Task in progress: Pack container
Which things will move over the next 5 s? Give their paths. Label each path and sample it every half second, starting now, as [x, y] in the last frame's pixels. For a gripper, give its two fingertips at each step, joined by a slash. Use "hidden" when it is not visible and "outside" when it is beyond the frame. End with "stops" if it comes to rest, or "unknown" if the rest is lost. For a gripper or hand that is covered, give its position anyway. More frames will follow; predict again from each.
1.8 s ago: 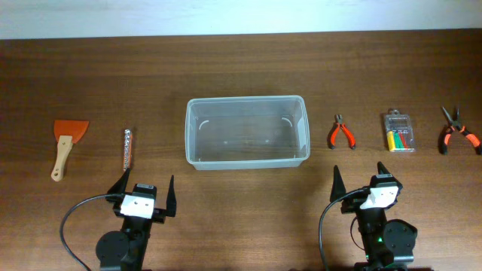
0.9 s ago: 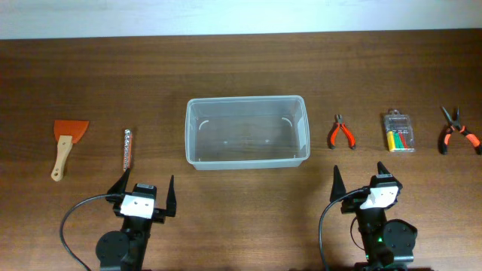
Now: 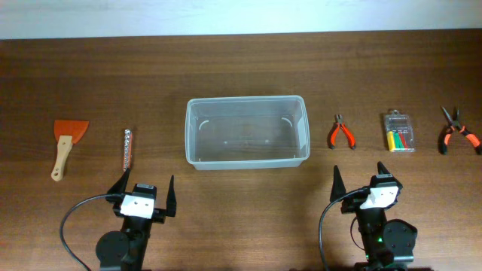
robot's right gripper: [337, 167]/[377, 164] [337, 167]/[377, 164] [337, 167]/[377, 164] [337, 167]/[377, 164] [338, 164]/[377, 161] [367, 155]/[414, 156] [400, 125]/[447, 131] [402, 117]/[442, 129] [480, 113]/outside outside [471, 100]/outside

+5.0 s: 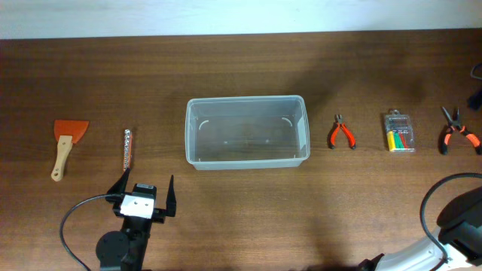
robot's right gripper: [471, 100]/outside [441, 121]/[475, 139] [436, 123]/[469, 142] [432, 127]/[466, 139] [433, 127]/[467, 139] [438, 125]/[472, 136] [431, 130]/[464, 143] [432, 129]/[465, 142] [430, 130]/[461, 144] [430, 129]/[462, 144] [434, 130]/[458, 141]

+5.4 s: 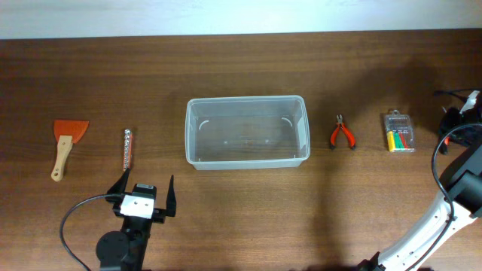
orange-and-black long-nose pliers: [459, 132] [459, 132] [463, 129] [474, 106] [432, 76] [361, 47] [281, 93] [261, 123] [258, 132] [257, 137] [258, 138]
robot's right gripper: [440, 133]/[452, 139] [443, 135]/[448, 138] [445, 135]/[446, 136] [468, 110]/[469, 110] [425, 69]/[425, 69] [329, 49]/[330, 49] [273, 113]/[274, 113] [262, 133]/[264, 131] [258, 143]/[259, 141] [261, 144]/[263, 142] [260, 148]/[263, 145]

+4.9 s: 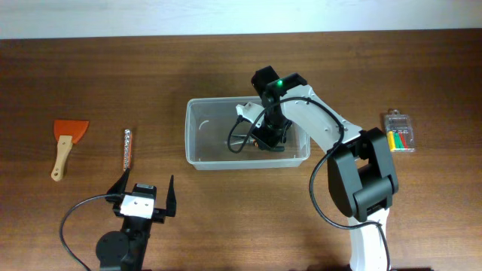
robot's right gripper: [261, 148]/[263, 145] [262, 157]/[269, 148] [274, 90]/[304, 68] [367, 86]/[409, 80] [404, 124]/[441, 127] [390, 127]/[424, 128] [389, 127]/[422, 127] [387, 133]/[419, 133] stops

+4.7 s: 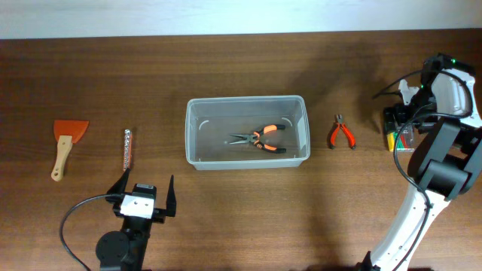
clear case of colorful screwdrivers: [399, 132] [399, 132] [399, 132] [399, 132] [399, 132] [400, 132] [400, 132] [401, 131] [403, 128] [407, 119] [396, 89]
robot's right gripper: [385, 133]/[418, 132] [385, 133]/[418, 132] [385, 133]/[417, 132] [383, 134]/[415, 133] [382, 135]/[414, 136] [383, 135]/[413, 136] [385, 135]/[410, 136] [386, 135]/[408, 136] [388, 135]/[407, 136] [396, 123]/[415, 124] [388, 90]/[409, 88]

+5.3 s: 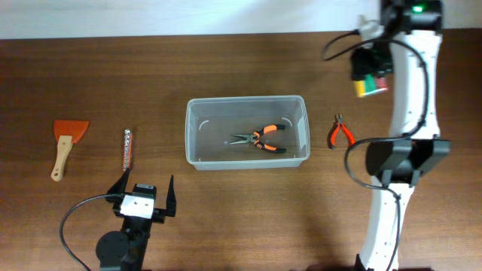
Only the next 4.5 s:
clear case of colorful screwdrivers: [368, 73] [292, 73] [269, 120] [268, 130] [264, 133] [261, 138] [258, 142] [256, 146] stops
robot's right gripper: [351, 77]/[371, 72] [278, 81]/[296, 68] [260, 131]/[272, 116] [259, 137]/[269, 123] [257, 141]/[267, 127] [257, 145]/[268, 130] [255, 148]/[269, 128] [257, 114]/[279, 88] [325, 77]/[363, 62] [350, 113]/[389, 111]

